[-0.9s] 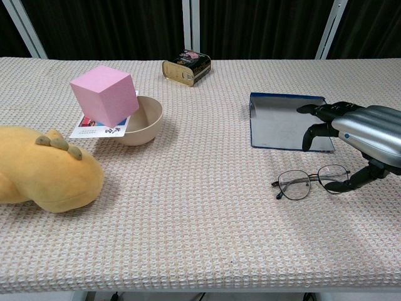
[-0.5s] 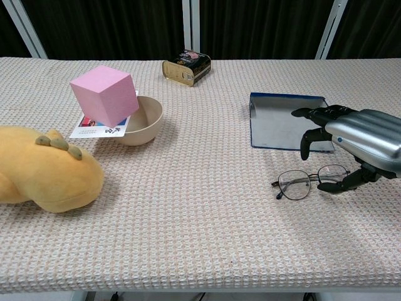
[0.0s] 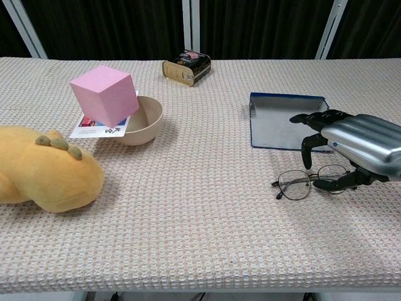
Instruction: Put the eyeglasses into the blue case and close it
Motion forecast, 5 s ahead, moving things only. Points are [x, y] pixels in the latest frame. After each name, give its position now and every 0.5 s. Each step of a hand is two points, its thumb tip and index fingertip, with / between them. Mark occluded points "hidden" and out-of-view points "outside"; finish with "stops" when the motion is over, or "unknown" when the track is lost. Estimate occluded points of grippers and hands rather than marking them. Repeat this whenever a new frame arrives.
black-framed eyeglasses: [313, 182] [313, 182] [309, 171] [296, 125] [287, 100] [285, 110] stops
robot hand: [314, 183]/[308, 168] [310, 179]/[310, 172] [307, 167]/[309, 163] [296, 121]/[298, 117] [284, 96]/[288, 93] [283, 107]/[287, 104] [283, 108]/[286, 105] [288, 109]/[281, 88] [300, 133]/[284, 91] [303, 152]/[286, 115] [300, 156]/[287, 129]

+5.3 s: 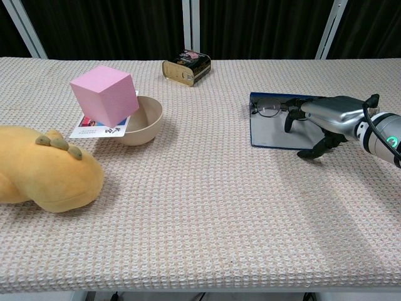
black-framed eyeglasses: [284, 109] [284, 108] [281, 103] [280, 102] [280, 102] [281, 103] [289, 112] [310, 132] [296, 119] [289, 111] hidden
blue glasses case: [290, 122] [290, 119] [287, 110] [286, 107] [286, 107] [288, 108] [296, 115] [321, 134] [302, 113] [294, 107] [291, 107]
robot hand: [298, 154]/[287, 132] [295, 148]/[287, 131] [292, 134]/[287, 123] [290, 122]/[284, 111] [287, 127]/[286, 118] [289, 123]/[290, 117] [301, 126]/[303, 118] [335, 141]/[336, 133] [308, 108]/[310, 100] [300, 103]/[301, 96] [294, 96]/[286, 43]

